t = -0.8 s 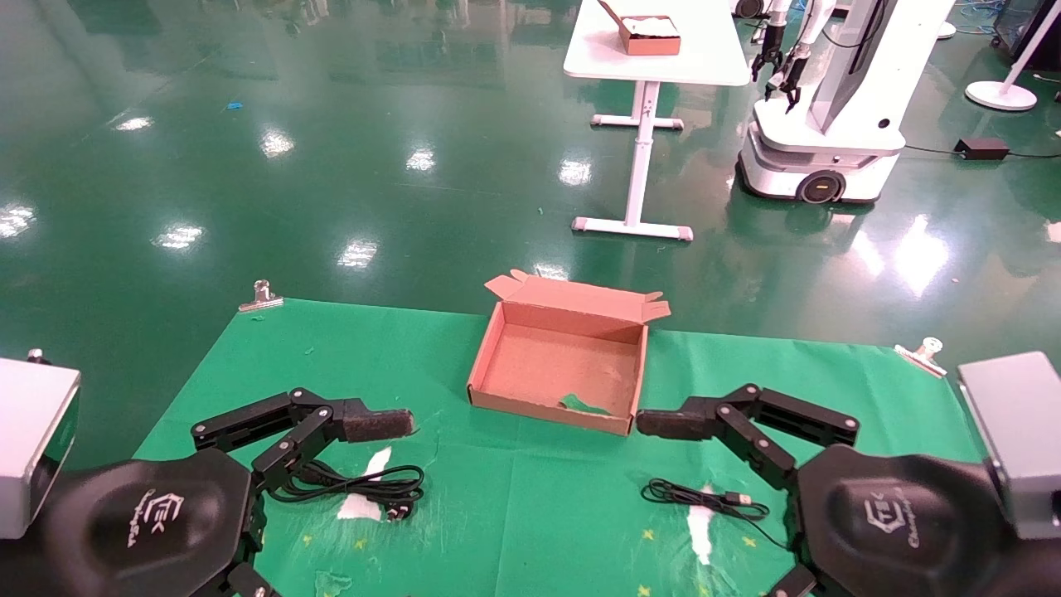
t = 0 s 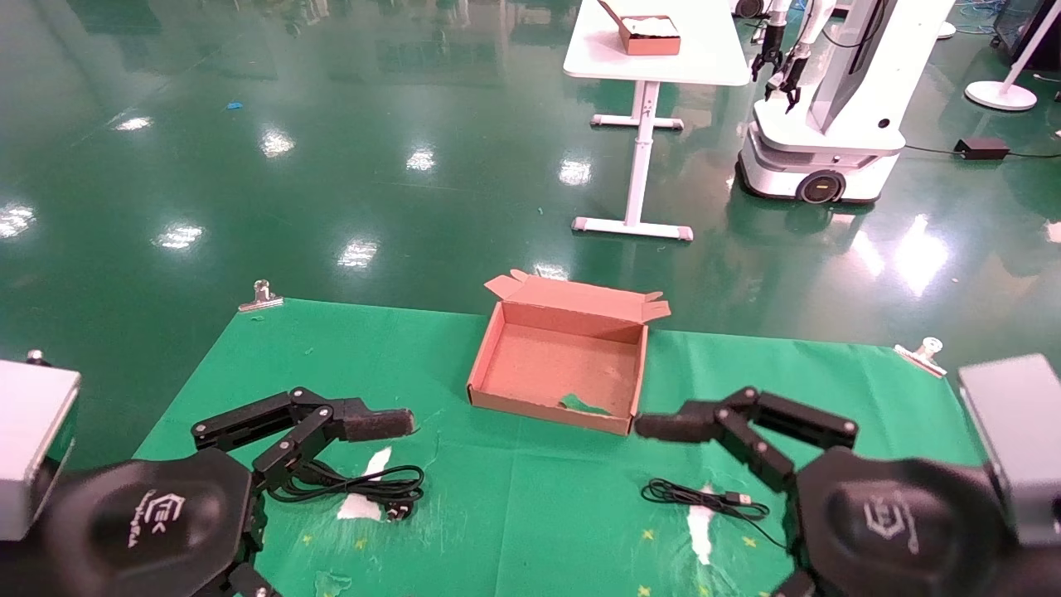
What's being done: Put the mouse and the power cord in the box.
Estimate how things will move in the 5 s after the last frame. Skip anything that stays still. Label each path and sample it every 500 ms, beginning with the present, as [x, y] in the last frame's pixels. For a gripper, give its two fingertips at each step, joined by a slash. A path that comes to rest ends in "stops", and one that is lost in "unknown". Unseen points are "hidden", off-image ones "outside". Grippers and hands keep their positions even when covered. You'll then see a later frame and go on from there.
black wired mouse: [824, 519] [824, 519] [824, 519] [824, 519] [824, 519] [824, 519] [824, 519] [824, 519] [827, 516] [759, 395] [570, 363]
bundled black power cord: [347, 486] [347, 486] [347, 486] [347, 486] [347, 486] [348, 484] [350, 481] [356, 469] [358, 464] [378, 270] [469, 109]
robot's left gripper: outside/[409, 457] [417, 575]/[420, 481] [359, 518]/[366, 451] [341, 496]/[348, 434] [342, 501]/[353, 439] [343, 499]/[354, 441] [349, 489]/[356, 450] [354, 477]/[356, 462] [356, 447]/[356, 441] [389, 276]/[385, 271] [465, 140]/[460, 136]
robot's right gripper: [662, 573]/[669, 438] [730, 563]/[734, 469] [763, 547]/[753, 474] [737, 523]/[726, 457] [732, 519]/[722, 454] [730, 515]/[721, 458] [724, 504]/[719, 469] [720, 492]/[719, 481] [724, 462]/[724, 458] [732, 309]/[732, 306] [607, 275]/[607, 272]

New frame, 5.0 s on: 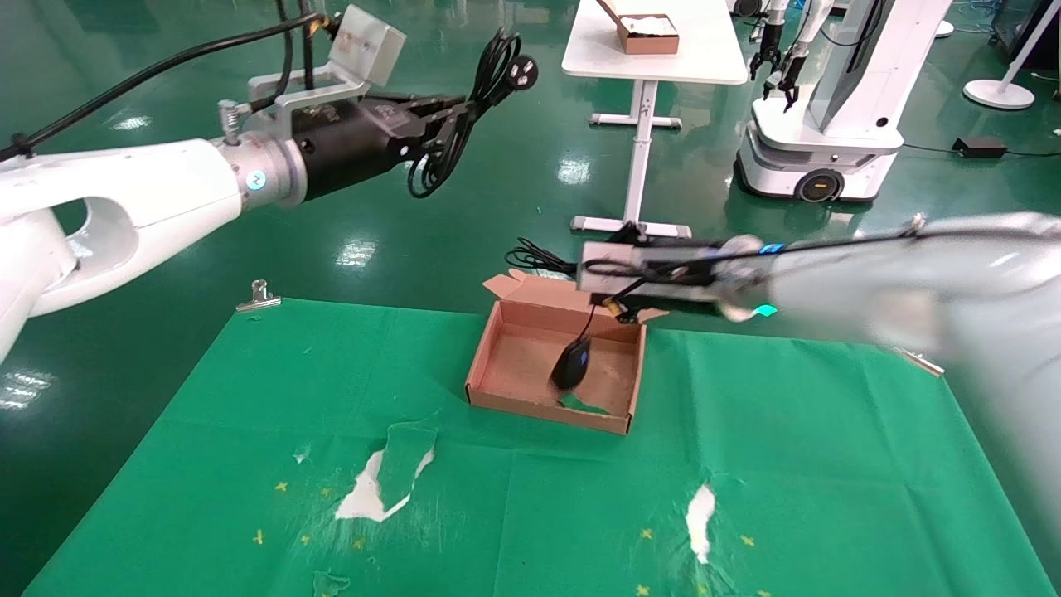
black wired mouse: [570, 363] [580, 385] [595, 388] stops
bundled black power cord: [469, 109] [480, 196] [524, 263] [556, 294] [554, 334] [549, 360] stops
robot's left gripper: [465, 140]/[460, 136] [484, 199]/[481, 194] [524, 259]/[521, 254] [566, 304]/[564, 299] [565, 307]/[561, 296] [554, 320]/[537, 292] [522, 348]/[492, 293] [474, 409]/[445, 326] [413, 556]/[405, 421] outside/[393, 461] outside/[396, 449]
robot's right gripper: [607, 275]/[607, 272] [594, 314]/[594, 310] [625, 275]/[628, 264] [681, 211]/[688, 170] [681, 226]/[694, 159] [662, 251]/[688, 176] [650, 291]/[682, 213] [646, 371]/[675, 280] [650, 534]/[662, 403] outside/[659, 449] [654, 581]/[660, 435]

